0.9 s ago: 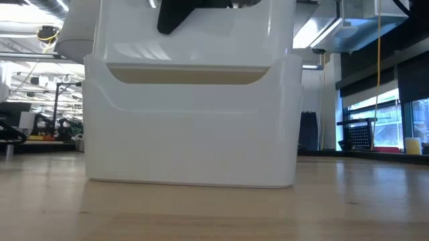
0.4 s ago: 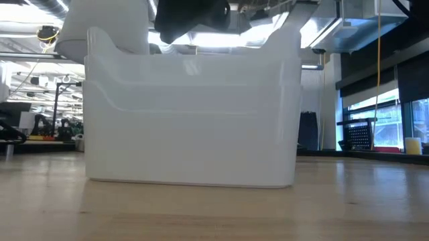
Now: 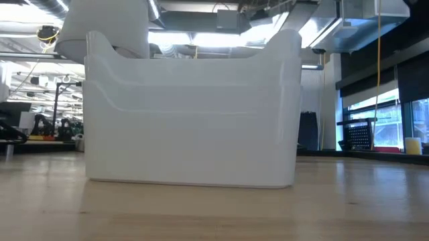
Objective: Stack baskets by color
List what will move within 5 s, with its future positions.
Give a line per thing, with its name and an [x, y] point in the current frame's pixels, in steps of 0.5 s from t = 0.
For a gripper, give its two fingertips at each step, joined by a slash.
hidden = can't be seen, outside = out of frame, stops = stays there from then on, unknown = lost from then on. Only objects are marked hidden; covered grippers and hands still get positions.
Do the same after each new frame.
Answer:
right gripper: outside outside outside outside outside outside outside outside outside [375, 24]/[379, 30] [370, 35]/[374, 42]

